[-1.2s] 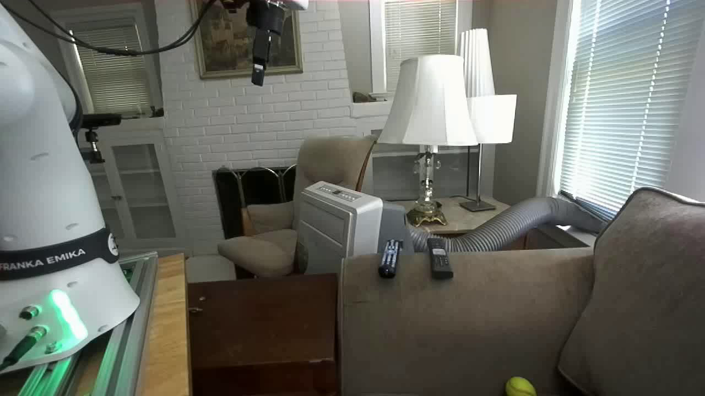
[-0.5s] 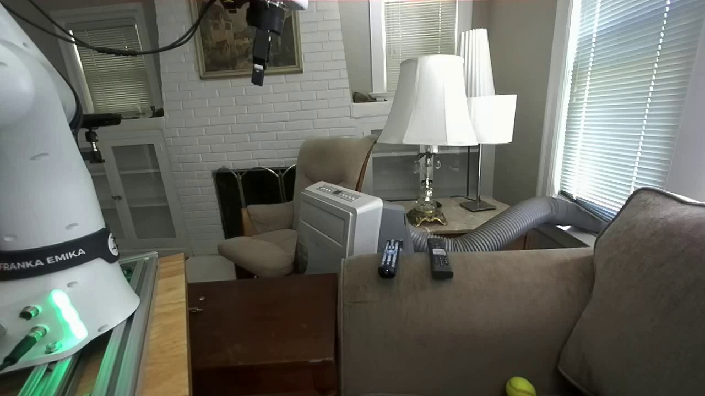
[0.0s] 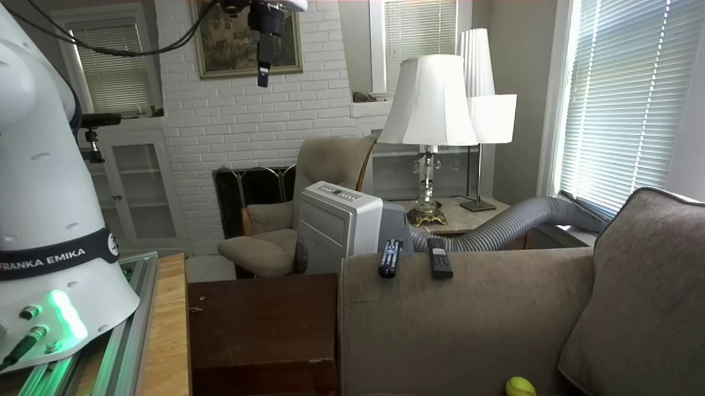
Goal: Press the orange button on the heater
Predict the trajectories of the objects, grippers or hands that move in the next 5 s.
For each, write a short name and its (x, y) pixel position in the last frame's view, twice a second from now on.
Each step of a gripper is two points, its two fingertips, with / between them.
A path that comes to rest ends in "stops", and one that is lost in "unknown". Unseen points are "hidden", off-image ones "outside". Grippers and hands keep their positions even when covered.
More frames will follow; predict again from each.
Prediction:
gripper: (264, 87)/(264, 87) (281, 108)/(270, 105) (313, 112)/(295, 112) (324, 119)/(306, 117) (326, 133)/(314, 132) (321, 145)/(318, 145) (323, 147)/(323, 147) (322, 167)/(322, 167) (318, 174)/(318, 174) stops

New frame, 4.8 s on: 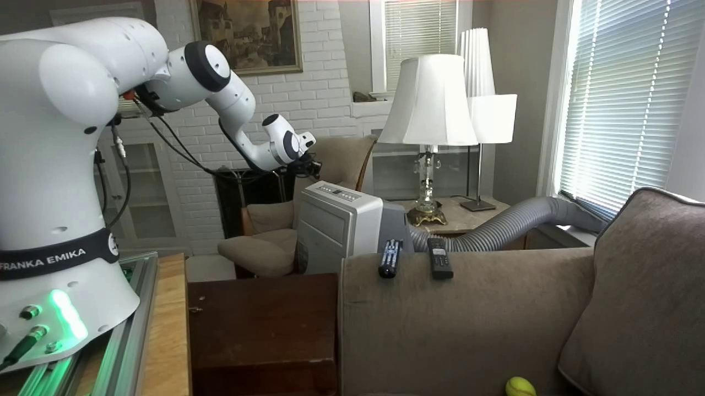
gripper: (318, 177)/(318, 177) (320, 180)/(320, 180) (320, 183)/(320, 183) (321, 184)/(321, 184) (321, 184)/(321, 184) (321, 184)/(321, 184) (321, 164)/(321, 164) (329, 134)/(329, 134) (328, 103)/(322, 104) (325, 79)/(311, 83) (312, 61)/(296, 68)

